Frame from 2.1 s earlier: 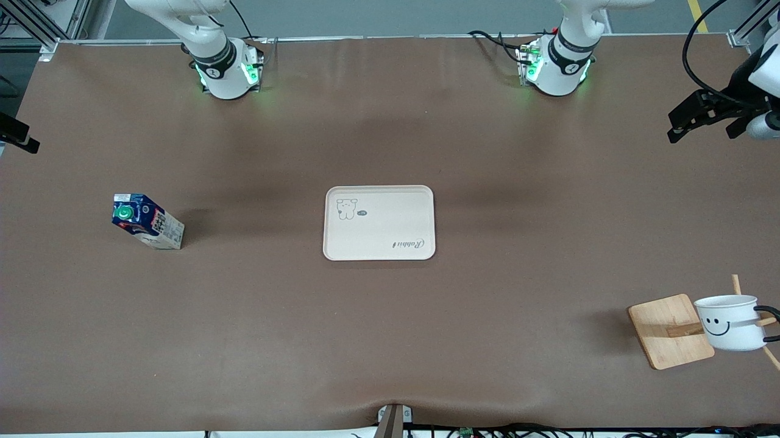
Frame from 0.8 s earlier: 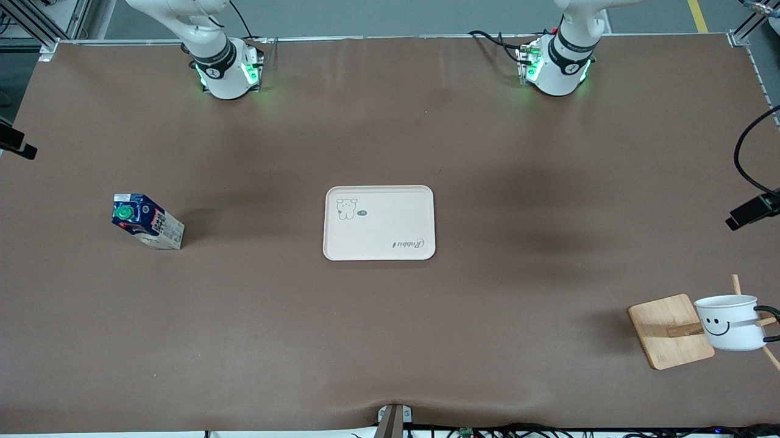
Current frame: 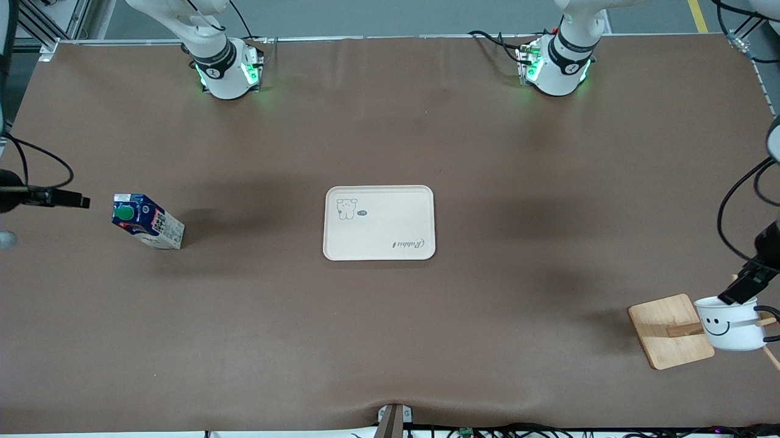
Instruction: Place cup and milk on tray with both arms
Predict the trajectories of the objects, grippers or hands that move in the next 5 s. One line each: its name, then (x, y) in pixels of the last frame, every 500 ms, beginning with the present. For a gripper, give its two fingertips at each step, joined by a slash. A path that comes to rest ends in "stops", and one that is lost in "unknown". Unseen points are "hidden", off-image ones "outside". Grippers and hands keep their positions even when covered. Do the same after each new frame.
blue and white milk carton: (149, 221) (149, 221) (149, 221) (149, 221) (149, 220) (149, 218) (209, 213) (279, 208) (338, 205) stops
robot's left gripper: (724, 301)/(747, 272) (701, 327)/(720, 299) (697, 322)/(711, 304) (698, 321)/(709, 307) (693, 320)/(702, 309) (693, 318)/(699, 312) (695, 316)/(698, 313) (696, 316)/(698, 314) (696, 316)/(699, 314) (697, 317)/(700, 315) (690, 317)/(693, 315)
robot's right gripper: (45, 201)/(87, 204) (73, 217)/(112, 220) (98, 214)/(133, 216) (107, 213)/(142, 215) (114, 212)/(148, 213) (123, 210)/(149, 209) (154, 209)/(182, 205) (248, 201)/(276, 200) (331, 198)/(358, 195) stops

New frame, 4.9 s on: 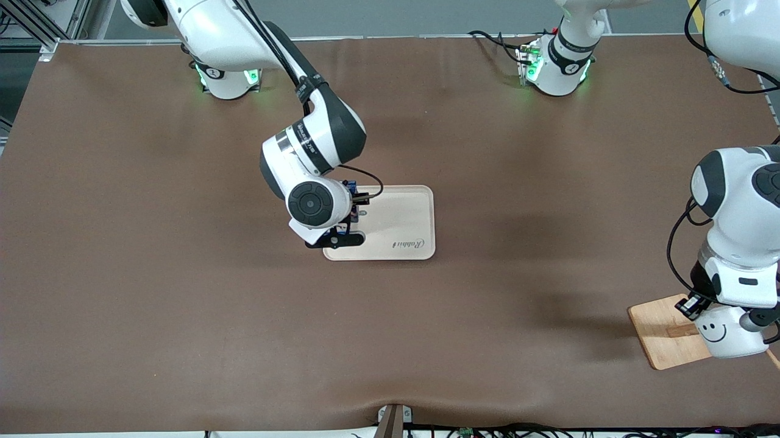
white smiley cup: (730, 328) (739, 326) (739, 324) (735, 325) (712, 324) (674, 317) (620, 298) (558, 270) (529, 246) (513, 232) (483, 214)
robot's left gripper: (690, 317)/(693, 315) (697, 313)/(700, 311) (696, 310)/(699, 308) (693, 311)/(696, 308) (670, 310)/(672, 308) (637, 303)/(639, 301) (583, 281)/(586, 279) (528, 255)/(530, 253) (493, 228)/(495, 226) (488, 219)/(490, 216) (461, 207)/(463, 204)
robot's right gripper: (334, 201)/(360, 199) (334, 201)/(361, 200) (325, 205)/(362, 204) (275, 215)/(316, 217) (109, 204)/(153, 212) outside/(46, 173) outside/(45, 160) outside/(41, 153) outside/(45, 156) outside/(52, 156) (3, 150)/(56, 154)

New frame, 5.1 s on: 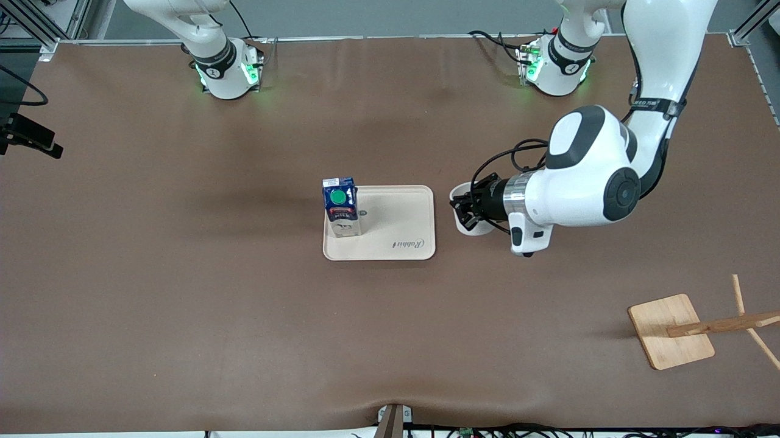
white smiley cup: (473, 209) (457, 200) (442, 191) (427, 184) (410, 197) (399, 206) stops
robot's left gripper: (452, 203)/(454, 200) (434, 193)/(435, 190) (423, 190)/(424, 187) (411, 196)/(412, 193) (398, 214)/(399, 211) (387, 219)/(388, 216) (388, 234)/(392, 213) (393, 244)/(401, 208) (475, 272)/(484, 234) (535, 273)/(551, 237) (575, 244)/(606, 216)
robot's right gripper: (6, 150)/(59, 153) (7, 149)/(61, 151) (7, 150)/(60, 151) (4, 150)/(58, 152) outside/(51, 153) outside/(48, 153) outside/(47, 153) outside/(45, 153) stops

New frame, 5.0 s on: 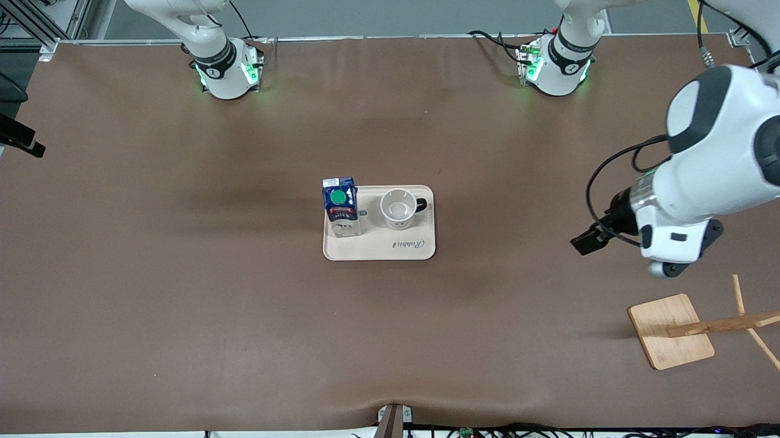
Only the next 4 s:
robot's left gripper: (575, 244)/(606, 216) (634, 229)/(676, 209) (658, 207)/(707, 190) (672, 186)/(726, 170) (678, 163)/(730, 152) (679, 143)/(733, 137) (675, 141)/(729, 137) stops
robot's right gripper: outside/(40, 152) outside/(41, 152) outside/(44, 153) outside/(47, 152) outside/(44, 151) outside/(44, 151) outside/(50, 152) (6, 151)/(58, 152) (12, 153)/(65, 153)

